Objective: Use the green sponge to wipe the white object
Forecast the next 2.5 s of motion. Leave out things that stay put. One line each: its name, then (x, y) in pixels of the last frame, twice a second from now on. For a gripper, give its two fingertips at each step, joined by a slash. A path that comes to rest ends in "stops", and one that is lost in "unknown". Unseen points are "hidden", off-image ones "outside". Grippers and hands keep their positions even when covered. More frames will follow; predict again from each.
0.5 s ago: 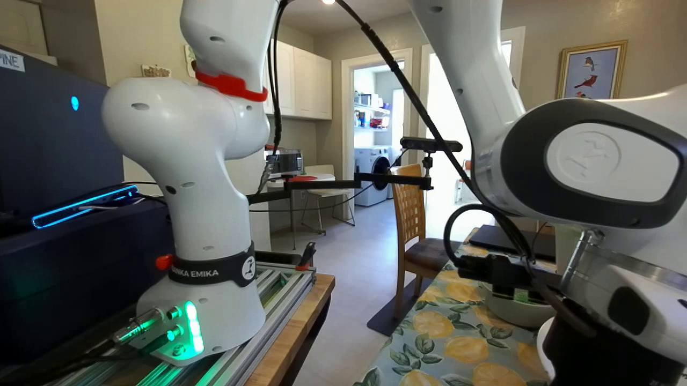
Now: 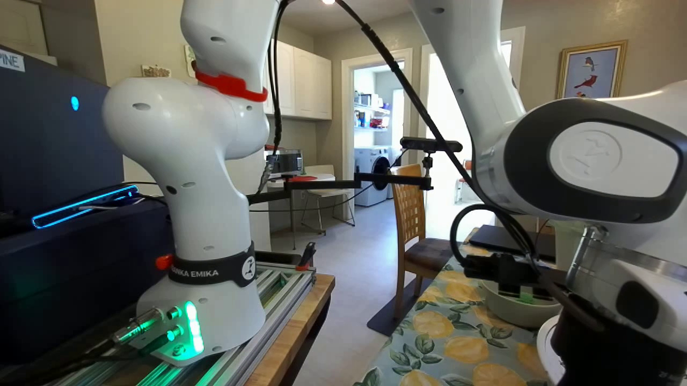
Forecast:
gripper: outside outside (474, 385)/(526, 375) (455, 280)/(486, 271) (468, 303)/(504, 297) (469, 303)/(504, 297)

